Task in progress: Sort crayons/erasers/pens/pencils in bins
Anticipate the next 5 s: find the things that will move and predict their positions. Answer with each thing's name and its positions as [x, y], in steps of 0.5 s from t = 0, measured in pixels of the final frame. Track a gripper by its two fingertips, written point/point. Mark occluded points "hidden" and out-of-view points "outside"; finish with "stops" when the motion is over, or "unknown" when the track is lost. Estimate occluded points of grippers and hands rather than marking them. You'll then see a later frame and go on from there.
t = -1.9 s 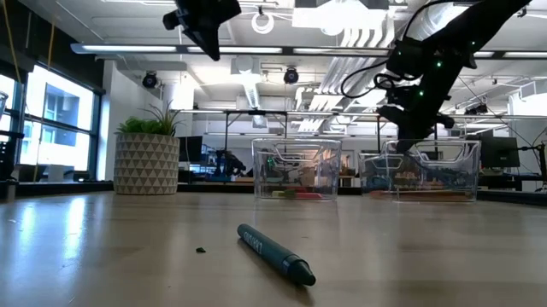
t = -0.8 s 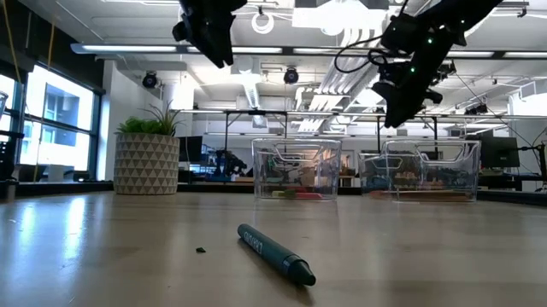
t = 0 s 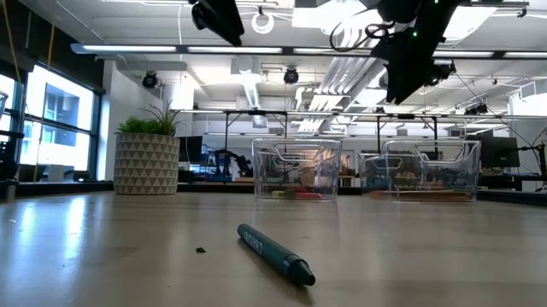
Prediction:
dark green crayon: [275, 254] [275, 254] [275, 254] [275, 254] [275, 254] [275, 254] [275, 254] [275, 254] [303, 245] [305, 244] [350, 236]
robot's left gripper: [238, 49]/[242, 41] [247, 25]/[243, 13] [255, 48]/[242, 36] [273, 98]/[248, 92] [298, 152]/[273, 155] [309, 190]/[278, 199] [309, 210]/[274, 223] [297, 251]/[270, 264] [279, 276]/[276, 278] [282, 276]/[281, 277] [325, 248]/[325, 248]
robot's right gripper: [389, 104]/[396, 106] [377, 86]/[385, 90] [376, 71]/[385, 77] [381, 80]/[390, 85] [388, 90]/[397, 94] [390, 91]/[399, 95] [391, 92]/[400, 95] [393, 93]/[402, 96] [412, 85]/[420, 90] [457, 49]/[462, 60] outside/[539, 14]

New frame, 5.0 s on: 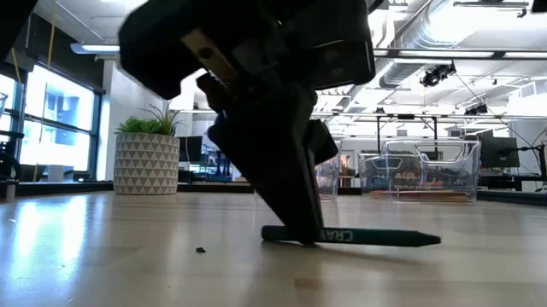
robot's left gripper: [325, 248]/[325, 248] [393, 204]/[393, 204] [522, 34]/[522, 32] outside outside outside outside outside outside outside [474, 17]/outside
robot's right gripper: outside/[539, 14] outside outside outside outside outside outside outside outside outside outside

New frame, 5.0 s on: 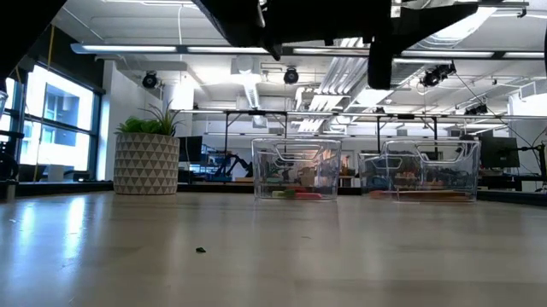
robot's left gripper: [474, 17]/outside [409, 2]/outside outside outside [220, 10]/[220, 10] [172, 22]/[172, 22] [145, 40]/[145, 40] [140, 67]/[140, 67] [139, 80]/[139, 80] stops
robot's right gripper: outside outside outside outside outside outside outside [491, 8]/[508, 29] outside outside outside

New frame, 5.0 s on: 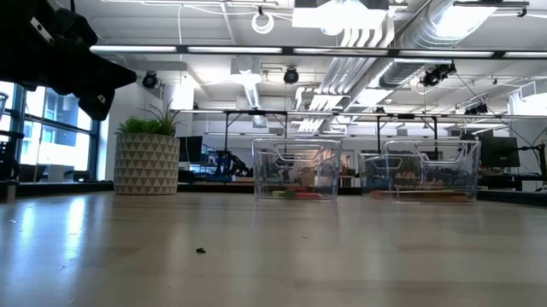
robot's right gripper: outside outside outside/[448, 10] [454, 39]/[435, 55] [459, 34]/[440, 50] [454, 56]/[439, 70] [450, 61]/[436, 75] [444, 67]/[432, 80] stops

